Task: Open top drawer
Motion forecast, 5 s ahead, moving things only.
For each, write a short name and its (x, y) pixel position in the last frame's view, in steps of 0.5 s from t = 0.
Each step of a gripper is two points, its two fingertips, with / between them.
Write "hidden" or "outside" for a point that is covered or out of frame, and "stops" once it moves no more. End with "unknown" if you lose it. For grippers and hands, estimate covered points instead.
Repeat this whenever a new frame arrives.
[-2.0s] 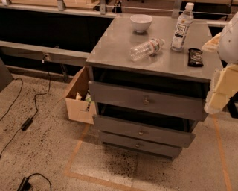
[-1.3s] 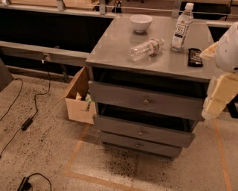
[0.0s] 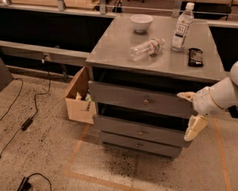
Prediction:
gray top drawer: (149, 94) (149, 94) (149, 94) (149, 94) (149, 94) (149, 94) (149, 94) (149, 100) stops
robot gripper: (177, 95)/(187, 140) (172, 94)/(181, 136) (171, 88)/(179, 128) (166, 87)/(175, 126) (162, 87)/(171, 125) (162, 90)/(167, 121) (161, 91)/(163, 114) (163, 102)/(164, 114) (163, 106)/(165, 113) (164, 106)/(166, 112) (167, 107)/(168, 110)

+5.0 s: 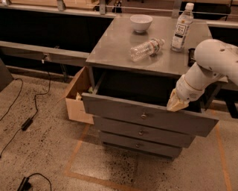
gray top drawer: (148, 101) (148, 101) (148, 101) (148, 101) (148, 101) (148, 101) (148, 101) (148, 104) (148, 108) (147, 114) (146, 120)
robot gripper: (167, 107)/(168, 110) (167, 105)/(168, 107) (166, 103)/(168, 105) (165, 102)/(166, 104) (164, 101)/(165, 103) (161, 104)/(163, 105) (160, 105)/(162, 107) (159, 108)/(162, 110) (162, 116)/(164, 118) (165, 126)/(167, 129) (168, 139)/(170, 141)

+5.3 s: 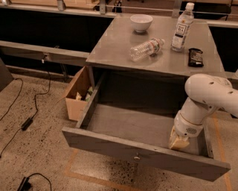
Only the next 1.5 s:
robot gripper: (169, 147)/(171, 149) (180, 133)/(182, 136) (190, 120)/(192, 122) (197, 111)/(199, 113)

